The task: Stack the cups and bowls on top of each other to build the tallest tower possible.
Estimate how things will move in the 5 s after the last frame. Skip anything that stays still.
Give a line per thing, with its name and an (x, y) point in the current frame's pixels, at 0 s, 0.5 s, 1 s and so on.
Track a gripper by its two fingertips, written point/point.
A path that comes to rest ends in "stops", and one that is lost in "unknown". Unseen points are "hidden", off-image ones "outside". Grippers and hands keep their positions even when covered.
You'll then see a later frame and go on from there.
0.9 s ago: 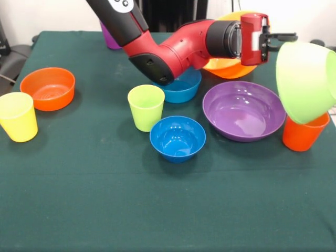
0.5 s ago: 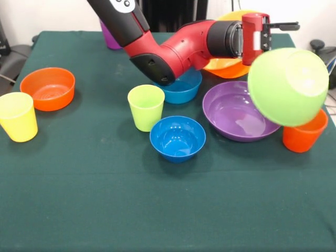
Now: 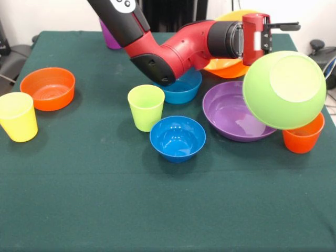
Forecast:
light green bowl: (285, 90) (285, 90) (269, 94) (237, 99) (237, 100) (239, 82) (244, 102) (248, 107) stops
orange cup: (303, 131) (303, 131) (297, 137) (287, 161) (291, 178) (291, 179) (285, 168) (280, 160) (278, 157) stops
purple bowl: (244, 111) (244, 111) (244, 111) (244, 111) (243, 109) (242, 103) (249, 110) stops
large yellow bowl: (234, 44) (234, 44) (232, 43) (230, 37) (228, 32) (232, 30) (243, 34) (248, 36) stops
light blue bowl: (177, 83) (177, 83) (168, 80) (153, 77) (142, 72) (135, 71) (135, 87) (135, 90) stops
gripper: (298, 28)/(296, 51) (298, 28)/(296, 51) (288, 36)/(285, 58) (272, 52)/(267, 71) (261, 66)/(255, 84) (256, 76)/(250, 91) (255, 75)/(247, 90) (280, 50)/(268, 66) (303, 14)/(283, 32) outside/(291, 8) outside

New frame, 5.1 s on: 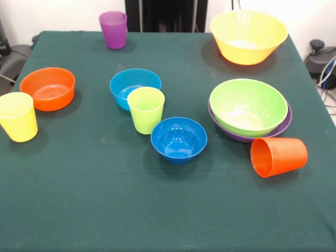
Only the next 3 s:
gripper: outside outside outside/(228, 3) (255, 19)/(237, 21) (266, 25)/(249, 26) (255, 25)/(239, 26) (240, 6)/(223, 8)

